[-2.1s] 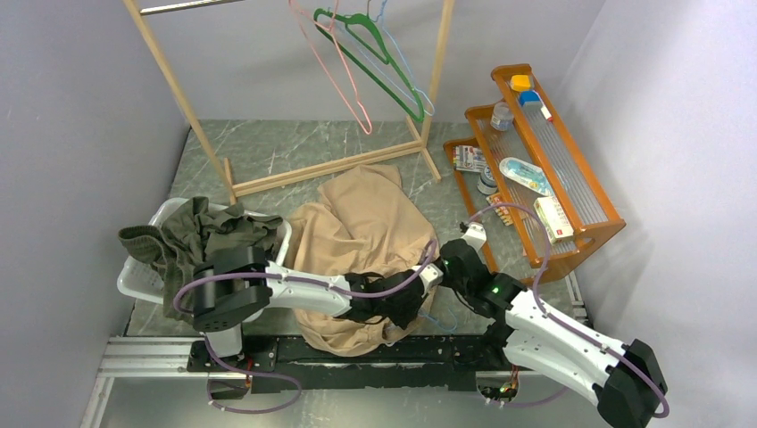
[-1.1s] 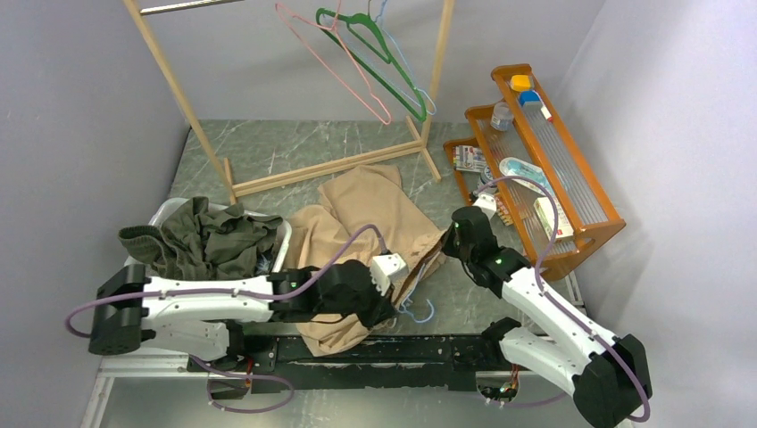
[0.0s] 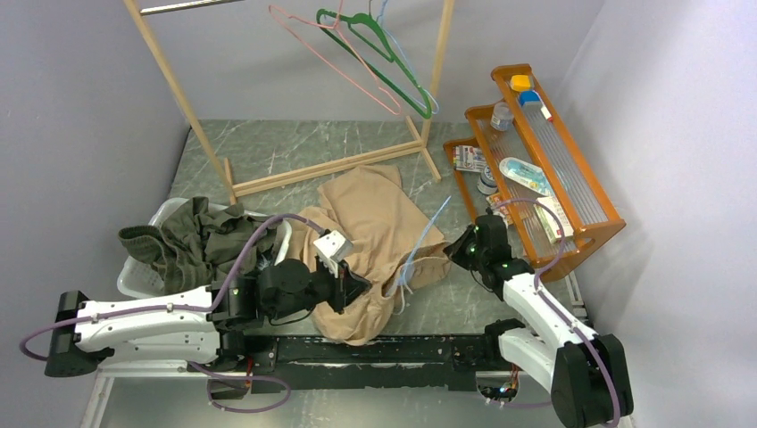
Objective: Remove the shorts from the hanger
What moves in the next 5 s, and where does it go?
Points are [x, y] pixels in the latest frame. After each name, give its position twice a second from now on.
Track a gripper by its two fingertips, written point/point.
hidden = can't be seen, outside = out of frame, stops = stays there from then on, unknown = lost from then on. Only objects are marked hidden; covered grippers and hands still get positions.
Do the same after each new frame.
light blue wire hanger: [413, 254] [426, 265] [427, 270] [427, 270] [426, 269] [423, 254] [418, 228] [419, 218] [420, 216] [420, 225] [418, 240]
robot's left gripper: [371, 283]/[372, 283] [380, 277]/[381, 278] [385, 277]/[396, 283] [378, 285]/[396, 293] [377, 286]/[396, 294] [376, 287]/[396, 294] [370, 288]/[392, 295] [378, 297]/[379, 297] [366, 296]/[386, 306] [377, 301]/[378, 301] [384, 298]/[384, 298]
robot's right gripper: [446, 250]/[446, 250] [419, 257]/[431, 262] [440, 229]/[459, 236] [432, 262]/[448, 270] [424, 297]/[438, 308] [423, 274]/[429, 281] [426, 252]/[427, 252] [442, 234]/[442, 234] [445, 221]/[445, 221] [426, 244]/[428, 245] [417, 261]/[422, 265]

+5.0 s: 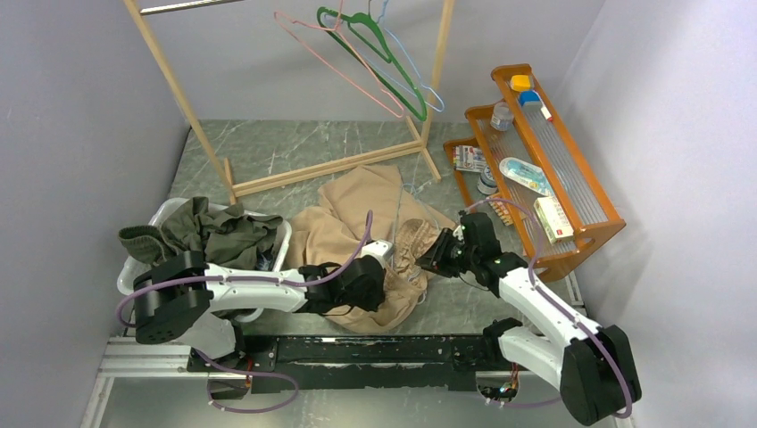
light blue wire hanger: [418, 240] [418, 238] [420, 230] [432, 201] [421, 214] [405, 237] [393, 245] [384, 243] [374, 238] [344, 236] [322, 234]
robot's left gripper: [384, 298]/[384, 298] [381, 298]/[382, 298] [379, 299]/[379, 300] [374, 298]/[375, 299] [354, 282]/[378, 290] [350, 242]/[373, 241] [362, 243]/[366, 241] [357, 243]/[364, 239] [350, 240]/[350, 239] [312, 224]/[313, 224] [307, 227]/[307, 226]
robot's right gripper: [416, 262]/[422, 265] [423, 253]/[431, 260] [425, 248]/[425, 248] [437, 219]/[437, 219] [437, 224]/[437, 225] [414, 256]/[414, 256] [398, 262]/[398, 262] [393, 259]/[393, 259] [386, 259]/[391, 256] [383, 268]/[390, 258] [383, 272]/[394, 268]

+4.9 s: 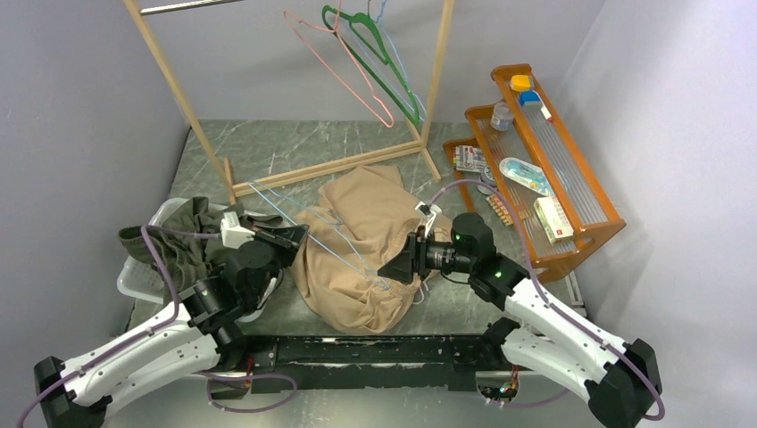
light blue wire hanger: [323, 234] [320, 235] [316, 233] [320, 234] [327, 230] [336, 214] [348, 185] [345, 165] [333, 151] [325, 105] [309, 66]
robot's left gripper: [306, 225]/[306, 225] [305, 230]/[305, 229] [298, 227]/[298, 226] [303, 226]/[304, 226] [305, 230]/[305, 229] [305, 234]/[305, 233] [307, 243]/[318, 230] [313, 244]/[329, 236] [326, 248]/[349, 241] [328, 255]/[349, 250] [331, 256]/[354, 252]
robot's right gripper: [378, 271]/[387, 265] [386, 275]/[396, 277] [380, 257]/[386, 263] [371, 274]/[374, 288] [366, 274]/[366, 282] [363, 268]/[363, 268] [373, 239]/[373, 239] [378, 223]/[378, 223] [370, 206]/[371, 206] [360, 165]/[360, 165] [337, 125]/[337, 125]

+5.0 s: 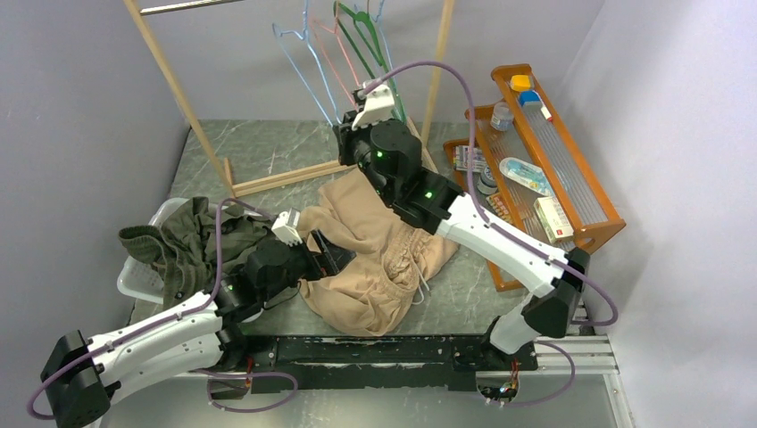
light blue wire hanger: [307, 63] [301, 67] [304, 60] [301, 49] [293, 48] [288, 45] [299, 41] [299, 41] [303, 52] [308, 67] [306, 70]
robot's left gripper: [331, 256]/[354, 252] [331, 257]/[354, 253] [333, 260]/[357, 257] [335, 259]/[357, 256] [336, 259]/[358, 256] [338, 259]/[359, 257] [339, 260]/[360, 258] [339, 260]/[360, 257] [338, 261]/[360, 258] [336, 268]/[360, 265] [368, 265]/[395, 268]
robot's right gripper: [335, 126]/[335, 126] [329, 127]/[329, 127] [334, 119]/[335, 119] [325, 108]/[326, 108] [317, 119]/[317, 119] [312, 119]/[312, 119] [320, 117]/[320, 117] [318, 119]/[318, 118] [319, 126]/[339, 123] [364, 189]/[386, 184] [428, 248]/[457, 260]

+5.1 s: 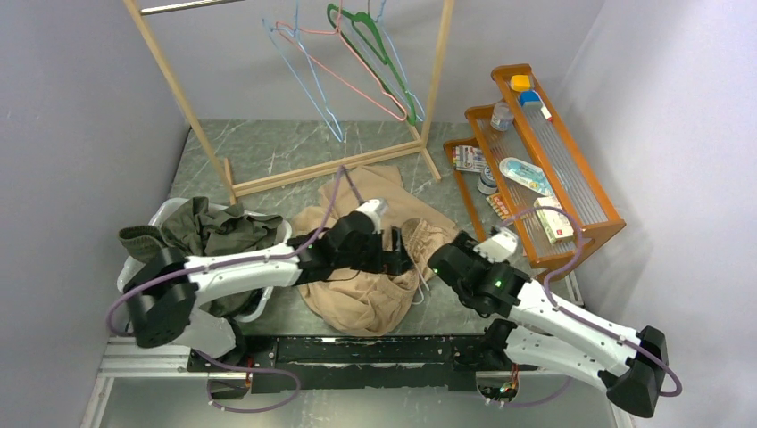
tan shorts: [367, 251] [367, 251] [367, 250] [366, 249] [356, 248] [356, 251] [357, 252] [357, 256] [352, 260] [292, 237] [230, 225]
robot's left gripper: [384, 261]/[412, 266] [389, 258]/[421, 265] [384, 268]/[415, 276] [387, 271]/[388, 272] [391, 248]/[392, 248] [351, 255]/[362, 257] [339, 258]/[370, 262] [374, 252]/[381, 253] [352, 237]/[354, 237] [280, 204]/[282, 204] [194, 181]/[196, 179]
robot's right gripper: [447, 251]/[473, 269] [472, 260]/[493, 285] [472, 258]/[493, 282] [469, 256]/[490, 280] [467, 256]/[489, 279] [466, 255]/[487, 277] stops

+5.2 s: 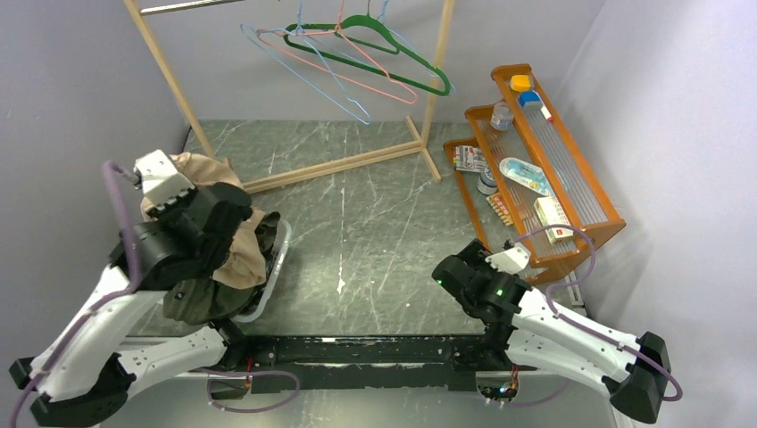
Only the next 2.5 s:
tan shorts: [208, 221] [219, 229] [227, 232] [233, 235] stops
robot's left gripper: [188, 196]/[191, 194] [198, 245]/[199, 244] [217, 257]/[222, 250] [191, 247]/[211, 213] [192, 223]/[220, 195] [190, 214]/[223, 189]
robot's right gripper: [460, 255]/[483, 276] [460, 253]/[483, 274] [453, 254]/[479, 273] [425, 251]/[457, 257] [420, 234]/[454, 235] [471, 167]/[507, 180]

